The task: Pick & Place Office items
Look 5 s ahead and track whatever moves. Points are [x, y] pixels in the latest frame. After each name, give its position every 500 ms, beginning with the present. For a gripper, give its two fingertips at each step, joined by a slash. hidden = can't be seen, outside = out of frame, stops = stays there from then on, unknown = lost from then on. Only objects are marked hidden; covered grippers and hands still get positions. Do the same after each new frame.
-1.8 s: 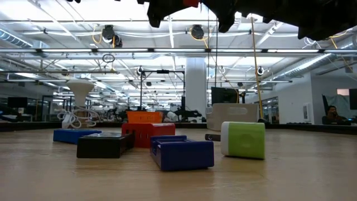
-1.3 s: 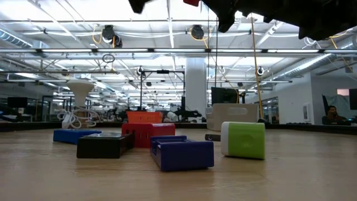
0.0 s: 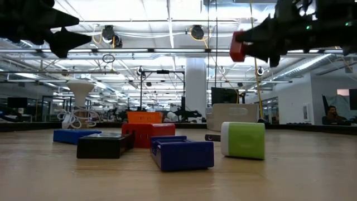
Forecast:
small red charger: [238, 47] [233, 70] [230, 89] [229, 103] hidden hidden hidden hidden hidden hidden hidden
robot's left gripper: [92, 37]/[79, 21] [90, 44]/[81, 30] [90, 51]/[86, 37] stops
robot's right gripper: [237, 35]/[239, 44] [231, 63]/[237, 68] [221, 80]/[228, 84] [221, 98]/[228, 102] [221, 101]/[228, 105] [220, 102]/[229, 106] [217, 74]/[224, 84] [239, 17]/[233, 37] [269, 8]/[254, 31] [277, 14]/[260, 36] outside/[260, 21]

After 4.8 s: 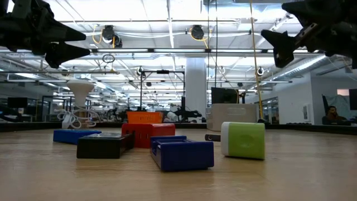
robot's left gripper: [90, 51]/[86, 37] [90, 51]/[86, 37] [90, 51]/[86, 37] [90, 51]/[86, 37] [90, 51]/[86, 37] [90, 51]/[86, 37] [90, 51]/[86, 37] [90, 51]/[86, 37] [91, 42]/[87, 24] [91, 36]/[86, 13] [99, 44]/[90, 17]
robot's right gripper: [277, 3]/[260, 26] outside/[261, 16] outside/[258, 24] [270, 1]/[257, 27] [269, 5]/[257, 31] [270, 6]/[257, 29] [269, 11]/[257, 30] stops

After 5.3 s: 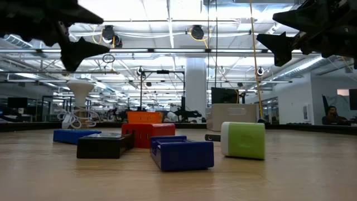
red power adapter: [148, 135] [148, 135] [148, 135] [148, 135] [149, 131] [149, 126] [164, 96] [203, 27] [226, 0] hidden hidden
robot's left gripper: [111, 47]/[104, 19] [144, 57]/[145, 25] [140, 103]/[157, 93] [135, 122]/[162, 118] [135, 145]/[162, 149] [143, 146]/[160, 150] [164, 83]/[176, 77] outside outside outside outside
robot's right gripper: [270, 14]/[257, 32] [270, 14]/[257, 32] [270, 14]/[257, 32] [270, 14]/[257, 32] [270, 14]/[257, 32] [270, 14]/[257, 32] [270, 14]/[257, 32] [270, 13]/[256, 32] outside outside outside

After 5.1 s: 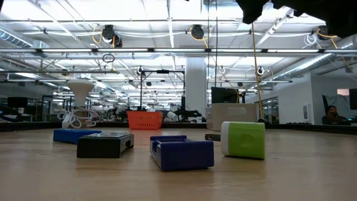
red power adapter: hidden hidden hidden hidden hidden hidden hidden hidden [234, 11] [225, 40] [224, 73]
robot's left gripper: outside outside outside outside outside outside outside outside [120, 13]/outside [98, 26]/[87, 7] [97, 28]/[87, 10]
robot's right gripper: outside outside outside outside outside outside outside outside outside [217, 20]/[219, 30] [222, 67]/[229, 71]

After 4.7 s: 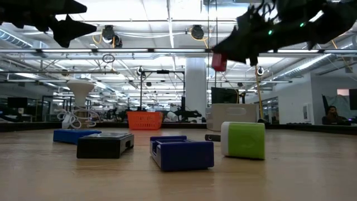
red power adapter: [220, 60] [228, 82] [236, 104] hidden hidden hidden hidden hidden hidden hidden hidden
robot's right gripper: [216, 47]/[221, 53] [226, 78]/[233, 81] [230, 95]/[237, 98] [232, 98]/[240, 101] [222, 84]/[228, 91] [219, 13]/[211, 32] outside [260, 20]/[236, 46] [253, 85]/[241, 99] [248, 118]/[235, 121] [232, 121]/[225, 120]

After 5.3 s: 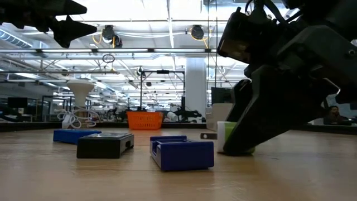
green and white wall charger: [235, 138] [230, 136] [224, 108] [216, 77] [223, 63] [234, 54] [237, 53] [234, 60] [232, 65] [233, 70] [235, 75]
robot's right gripper: [232, 122]/[225, 122] [226, 122]/[222, 123] [220, 93]/[215, 97] [203, 55]/[201, 64] [234, 33]/[231, 43] [233, 34]/[232, 41] [229, 47]/[230, 53] [226, 54]/[228, 59] [226, 60]/[228, 64] [228, 68]/[232, 71] [233, 76]/[237, 78]

